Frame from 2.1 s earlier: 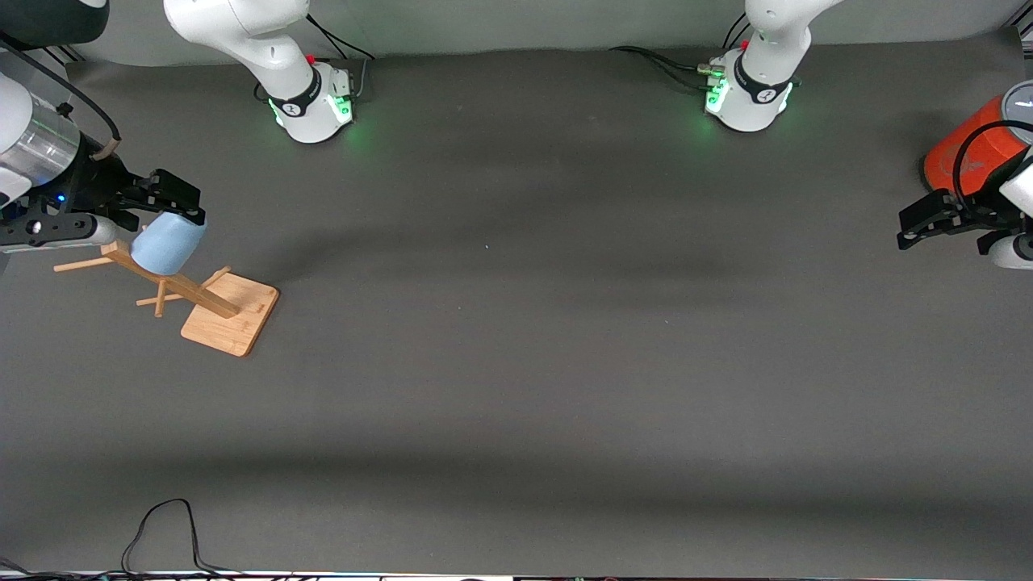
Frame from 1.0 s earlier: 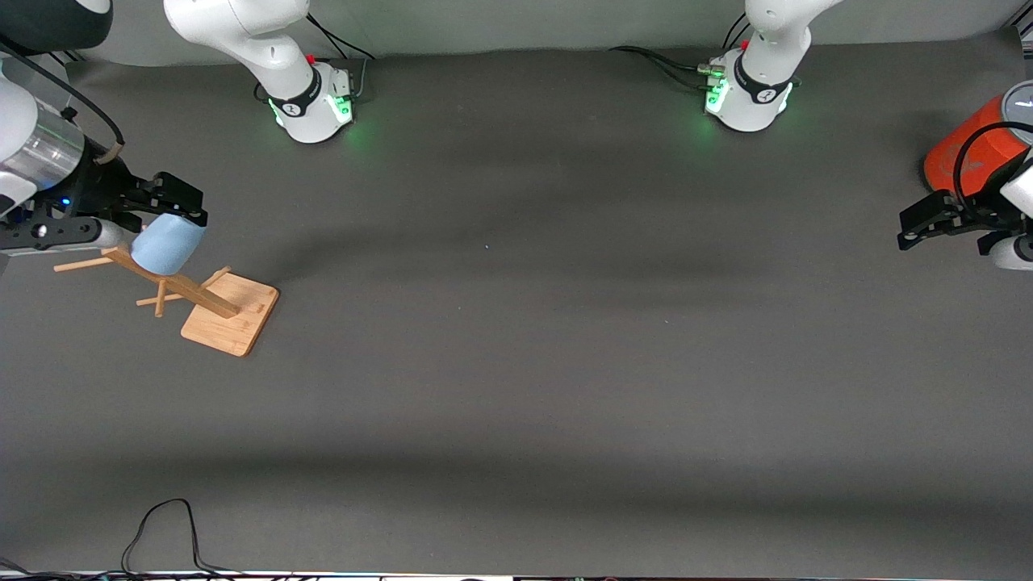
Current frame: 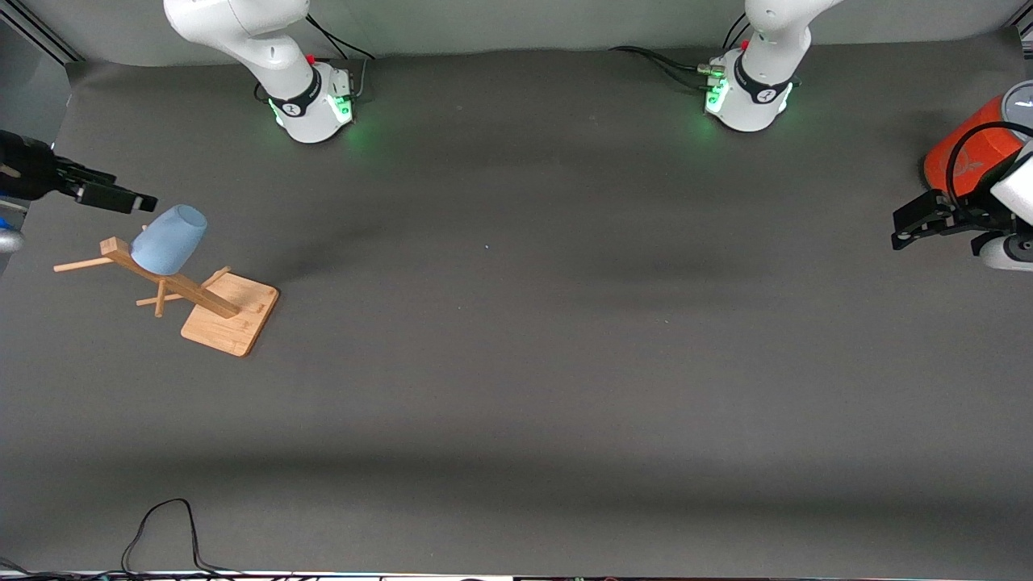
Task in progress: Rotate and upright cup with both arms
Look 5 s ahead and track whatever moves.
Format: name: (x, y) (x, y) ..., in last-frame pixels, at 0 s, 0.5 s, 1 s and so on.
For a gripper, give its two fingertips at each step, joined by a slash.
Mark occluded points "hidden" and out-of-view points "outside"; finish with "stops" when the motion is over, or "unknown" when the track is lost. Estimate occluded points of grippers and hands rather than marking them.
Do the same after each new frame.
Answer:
light blue cup: (168, 240) (168, 240) (168, 240) (168, 240) (168, 241) (169, 243) (167, 242) (186, 235) (220, 219) (311, 224) (463, 281)
robot's left gripper: (897, 244)/(972, 249) (900, 244)/(975, 249) (905, 244)/(980, 249) (905, 244)/(980, 249) (904, 245)/(979, 249) (904, 245)/(979, 249) (904, 245)/(979, 249) (903, 243)/(977, 248) (899, 242)/(974, 247) (899, 249)/(970, 254) (864, 286)/(921, 276)
robot's right gripper: (115, 184)/(153, 204) (145, 192)/(181, 216) (162, 202)/(195, 229) (172, 205)/(200, 235) (181, 210)/(204, 240) (192, 215)/(209, 240) (191, 215)/(206, 241) (213, 207)/(227, 237) (242, 186)/(257, 216) (323, 189)/(349, 211) (469, 249)/(503, 262)

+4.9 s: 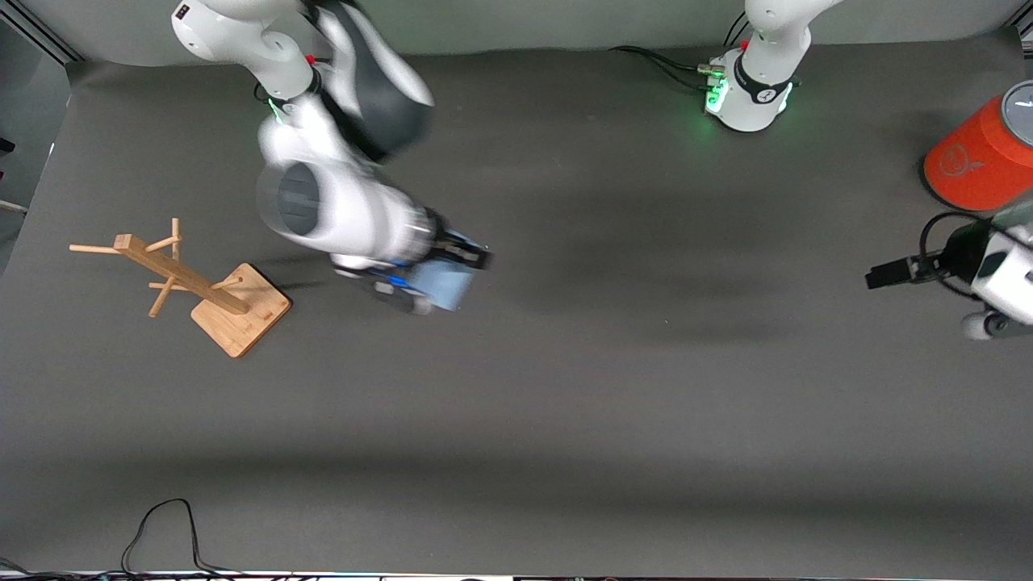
light blue cup: (447, 276) (549, 309) (567, 310) (570, 311) (572, 311) (575, 310) (574, 309) (565, 318) (554, 326) (558, 315) (561, 303)
robot's left gripper: (871, 282)/(930, 273) (838, 301)/(889, 282) (804, 316)/(845, 287) (745, 321)/(783, 288) (683, 339)/(710, 297) (606, 343)/(628, 302) (575, 331)/(591, 299) (583, 309)/(584, 306) (568, 311)/(568, 308) (570, 310)/(569, 307) (558, 282)/(557, 279)
robot's right gripper: (447, 241)/(479, 256) (531, 285)/(565, 281) (541, 300)/(568, 287) (545, 304)/(572, 291) (537, 303)/(575, 285) (449, 291)/(498, 274) (295, 266)/(354, 252) (191, 254)/(252, 242) (142, 240)/(201, 230) (155, 239)/(213, 227) (156, 241)/(214, 229)

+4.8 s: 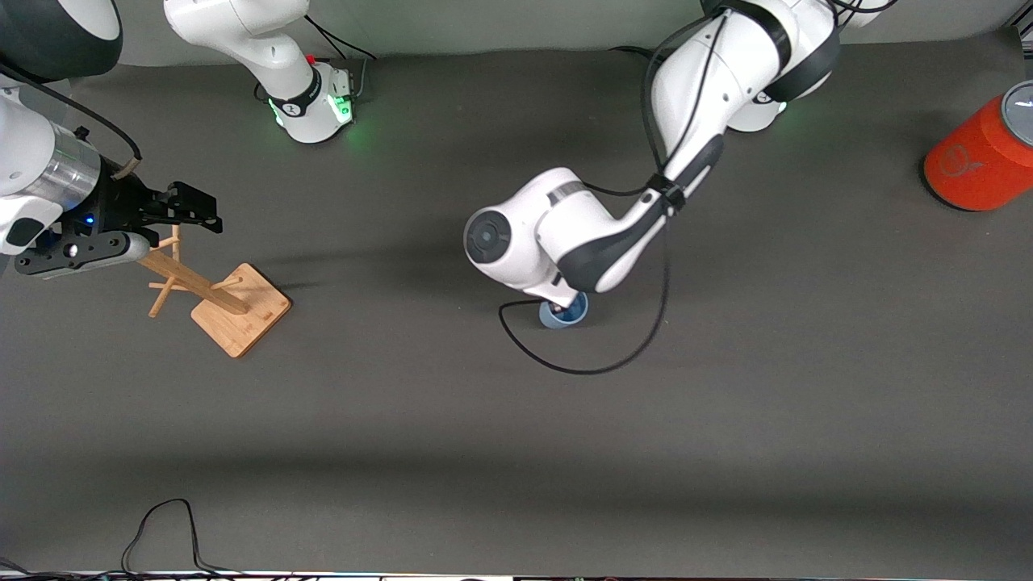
robot's left gripper: (564, 289)/(563, 286) (561, 288)/(557, 266) (553, 290)/(550, 246) (599, 284)/(618, 235) (714, 296)/(757, 253) (846, 273)/(907, 249) (914, 235)/(987, 230) (909, 239)/(984, 249) (926, 240)/(999, 254) (909, 236)/(981, 248) (910, 235)/(985, 246)
robot's right gripper: (160, 240)/(218, 227) (151, 242)/(209, 231) (139, 243)/(197, 233) (147, 244)/(205, 234) (149, 241)/(206, 231) (141, 235)/(199, 226) (138, 233)/(196, 224) (129, 231)/(187, 222) (116, 227)/(175, 219) stops

